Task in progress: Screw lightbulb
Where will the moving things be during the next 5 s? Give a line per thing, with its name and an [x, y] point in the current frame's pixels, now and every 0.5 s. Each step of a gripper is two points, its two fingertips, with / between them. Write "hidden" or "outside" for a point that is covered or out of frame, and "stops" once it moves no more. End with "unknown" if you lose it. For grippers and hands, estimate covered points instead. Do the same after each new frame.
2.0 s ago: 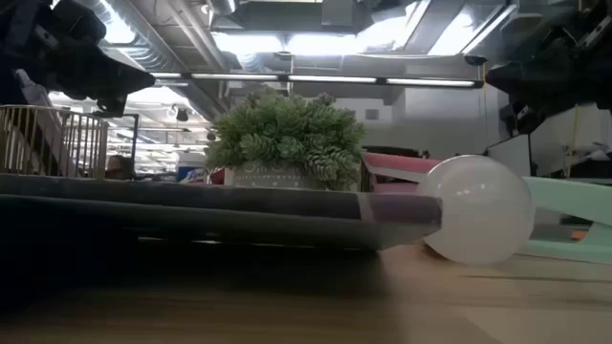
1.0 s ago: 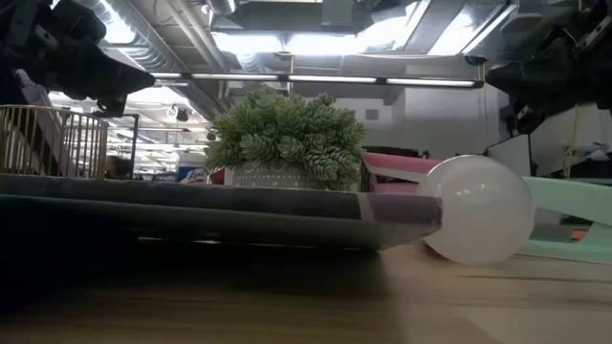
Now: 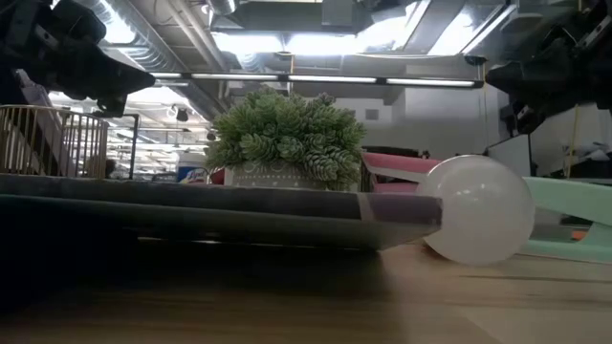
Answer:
robot's left gripper: [153, 84]/[153, 84] [153, 85]/[153, 84] [154, 80]/[154, 80] [154, 79]/[154, 79] [154, 78]/[154, 78] [154, 76]/[154, 76] [157, 17]/[157, 17] outside outside [292, 52]/[289, 40] [270, 95]/[267, 76]

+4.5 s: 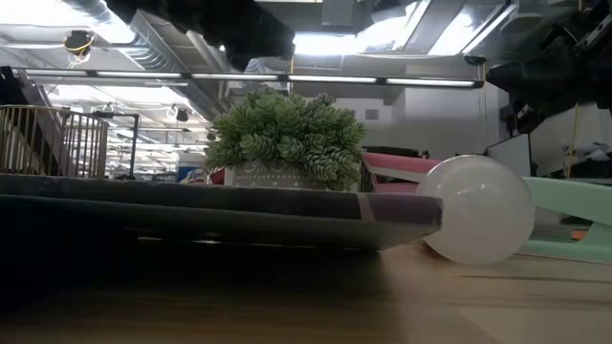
small potted succulent plant: [285, 156] [287, 157] [288, 158] [284, 157] [257, 148] [244, 143] [219, 169] [212, 177] stops
robot's left gripper: [292, 52]/[289, 40] [270, 95]/[267, 76] [284, 130]/[285, 115] [284, 128]/[284, 127] [258, 98]/[258, 98] [241, 111]/[241, 111] [215, 146]/[215, 146] [209, 152]/[213, 153] [212, 131]/[221, 132] [264, 49]/[265, 35] [313, 50]/[309, 33]

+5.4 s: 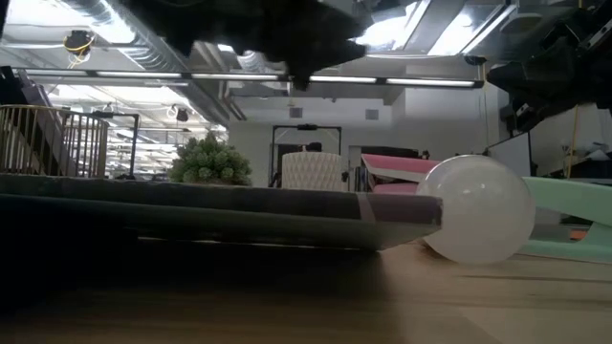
white light bulb: [472, 210] [472, 210] [472, 210] [472, 210] [472, 210] [410, 208] [370, 207] [359, 206] [348, 204] [354, 204] [375, 205]
robot's left gripper: [371, 46]/[368, 28] [420, 72]/[413, 56] [473, 97]/[467, 77] [490, 117]/[479, 102] [485, 145]/[473, 133] [449, 189]/[444, 189] [423, 179]/[421, 176] [372, 93]/[367, 82] [322, 156]/[307, 158] [317, 188]/[301, 194] [340, 193]/[321, 202]

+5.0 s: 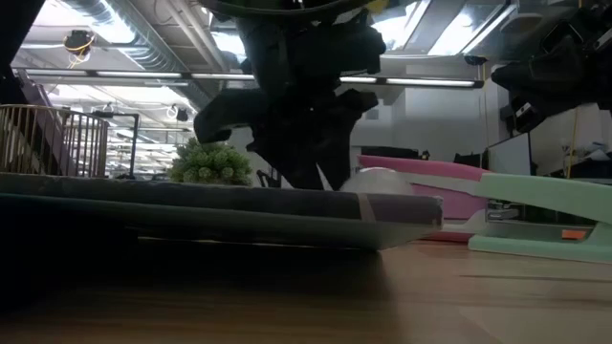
white light bulb: [375, 205] [402, 207] [420, 208] [427, 208] [430, 208] [430, 205] [429, 177] [430, 103] [420, 39] [365, 12] [339, 31]
robot's left gripper: [340, 193]/[321, 202] [354, 216]/[337, 225] [362, 222]/[353, 228] [365, 228]/[360, 232] [366, 227]/[366, 229] [364, 226]/[364, 226] [367, 184]/[369, 180] [386, 84]/[390, 71] [390, 80]/[398, 70] [360, 24]/[367, 14] [328, 74]/[335, 66]

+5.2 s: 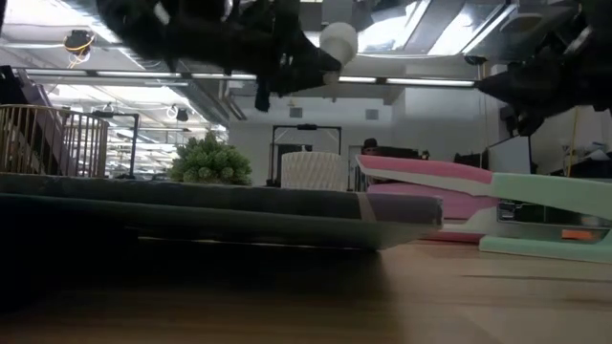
white light bulb: [338, 51] [371, 65] [379, 94] [377, 109] [370, 118] [364, 131] [365, 131] [366, 131] [366, 131] [362, 132] [352, 134]
robot's left gripper: [335, 79]/[340, 69] [373, 98]/[379, 89] [375, 127]/[381, 120] [373, 142]/[381, 136] [367, 154]/[375, 149] [363, 165]/[370, 161] [362, 170]/[369, 167] stops
robot's right gripper: [481, 78]/[480, 81] [457, 79]/[457, 82] [415, 82]/[416, 84] [383, 92]/[384, 94] [381, 95]/[382, 96] [380, 94]/[381, 96] [378, 91]/[378, 93] [379, 84]/[379, 86] [385, 91]/[386, 92] [375, 99]/[376, 101] [377, 106]/[378, 108]

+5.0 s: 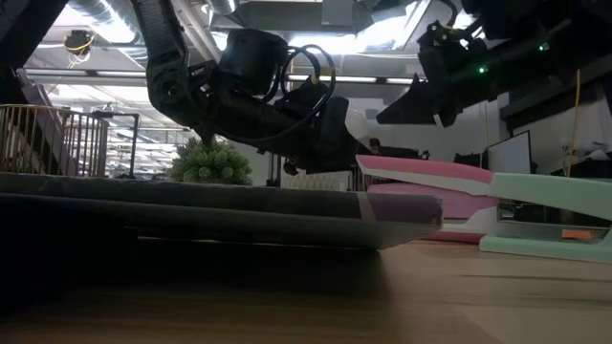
white light bulb: [352, 134] [352, 134] [352, 134] [352, 134] [352, 134] [355, 135] [361, 135] stops
robot's left gripper: [361, 173]/[373, 168] [361, 165]/[372, 160] [361, 164]/[372, 159] [361, 166]/[372, 160] [360, 166]/[372, 161] [360, 167]/[372, 161] [361, 166]/[372, 161] [361, 166]/[372, 160] [361, 166]/[372, 161] [357, 158]/[367, 153] [352, 159]/[363, 154]
robot's right gripper: [377, 106]/[378, 108] [377, 108]/[378, 109] [374, 102]/[375, 103] [359, 56]/[359, 58] [327, 85]/[329, 86] [336, 98]/[338, 98] [351, 97]/[352, 97] [354, 101]/[355, 102] [359, 99]/[360, 99] stops

